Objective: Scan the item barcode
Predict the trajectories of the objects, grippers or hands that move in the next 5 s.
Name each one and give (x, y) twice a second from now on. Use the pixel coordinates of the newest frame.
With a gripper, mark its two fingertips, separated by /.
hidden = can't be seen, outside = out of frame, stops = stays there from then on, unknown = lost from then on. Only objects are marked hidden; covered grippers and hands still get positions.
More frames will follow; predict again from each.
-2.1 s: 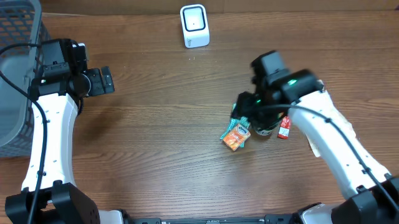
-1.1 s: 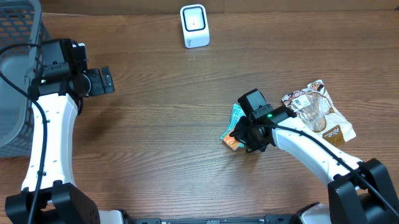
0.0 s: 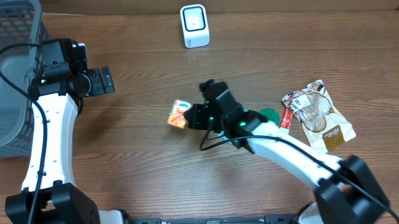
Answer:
orange tissue pack: (180, 114) (168, 123) (174, 129) (174, 126) (191, 124) (213, 118) (215, 121) (220, 102) (213, 57) (204, 6) hidden
robot's right gripper: (186, 115)/(186, 115) (175, 124)/(175, 124) (182, 131)/(182, 131) (181, 125)/(181, 125) (198, 123)/(198, 123) (220, 117)/(220, 117) (223, 119)/(223, 119) (226, 103)/(226, 103) (235, 35)/(235, 35) (213, 6)/(213, 6) (206, 10)/(206, 10)

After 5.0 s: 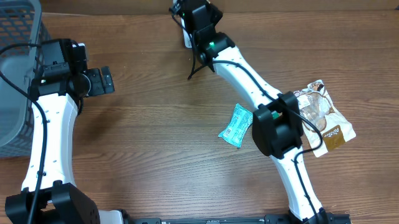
orange tissue pack: hidden (208, 14) (201, 16) (229, 39) (257, 62) (277, 84) (285, 105) (293, 125) (295, 129) stops
robot's right gripper: (206, 10)/(206, 10) (208, 17)/(208, 17) (202, 19)/(202, 19) (202, 23)/(202, 23) (239, 30)/(239, 30) (297, 82)/(297, 82) (306, 101)/(321, 103) (287, 95)/(301, 99) (266, 102)/(290, 109) (255, 119)/(278, 123) (256, 122)/(274, 126)

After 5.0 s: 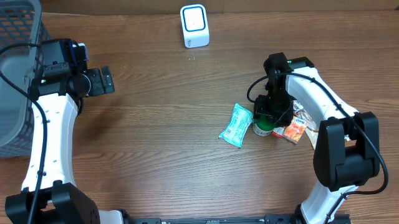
green-lidded jar: (264, 123) (243, 104) (213, 110) (197, 122) (196, 125) hidden hidden hidden (202, 120) stops
robot's right gripper: (256, 122)/(274, 126) (246, 98)/(265, 101) (197, 110)/(216, 109) (185, 129)/(203, 125) (188, 129)/(206, 124) (190, 131)/(207, 123) (191, 131)/(207, 122) (192, 132)/(208, 122) (192, 116)/(215, 106) (226, 101)/(251, 102) (241, 119)/(263, 122)

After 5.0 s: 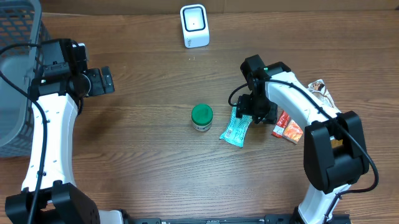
teal wipes packet: (237, 126) (237, 126) (236, 124) (241, 116) (242, 107) (241, 103) (241, 111) (240, 118) stops
robot's right gripper: (241, 119)/(263, 122) (241, 119)/(259, 122) (243, 120)/(245, 120) (248, 109)/(249, 109) (250, 100)/(251, 100) (250, 96)/(251, 96) (251, 107)/(252, 107) (247, 104)/(255, 108) (248, 108)/(248, 108) (244, 113)/(244, 113) (246, 98)/(258, 99)

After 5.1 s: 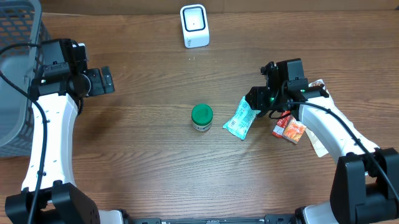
teal wipes packet: (241, 118) (241, 118) (241, 114) (240, 62) hidden hidden hidden hidden hidden (190, 26) (190, 24)
robot's right gripper: (247, 99)/(260, 99) (249, 109)/(261, 108) (251, 112)/(254, 111) (256, 47)/(258, 46) outside outside outside outside (202, 9)/(203, 9) (190, 22)/(191, 21) (188, 30)/(188, 30)

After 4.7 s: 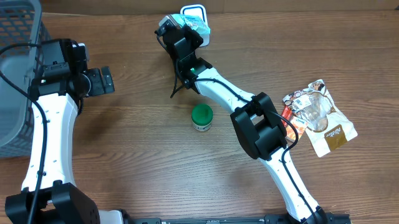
teal wipes packet: (190, 26) (191, 24) hidden (302, 93) (302, 98) (302, 105) (305, 107) stops
robot's right gripper: (188, 29)/(189, 29) (187, 27)/(187, 27) (203, 13)/(204, 12) (291, 63)/(292, 63) (304, 85)/(325, 97) (250, 87)/(271, 99) (202, 94)/(227, 110) (192, 103)/(216, 119) (199, 111)/(216, 123) (200, 118)/(218, 119) (200, 122)/(223, 120)

